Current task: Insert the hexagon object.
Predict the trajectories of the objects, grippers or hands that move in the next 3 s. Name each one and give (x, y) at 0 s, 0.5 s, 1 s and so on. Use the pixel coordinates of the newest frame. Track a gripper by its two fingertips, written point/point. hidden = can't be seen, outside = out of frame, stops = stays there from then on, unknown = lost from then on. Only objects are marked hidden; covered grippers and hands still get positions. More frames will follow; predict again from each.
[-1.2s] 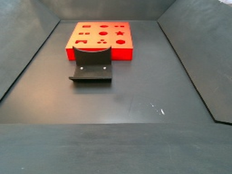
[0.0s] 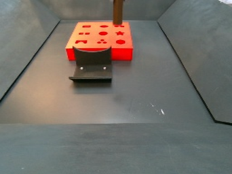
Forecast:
brown hexagonal peg: (118, 8) (118, 22) (120, 28) (121, 29) (120, 30) (121, 34) (122, 39)
robot gripper: (113, 2)/(124, 2) (113, 17)/(124, 17) (114, 24)/(126, 23) (116, 25)/(127, 24) (115, 27)/(126, 25) (116, 31)/(127, 29) (117, 36)/(128, 34)

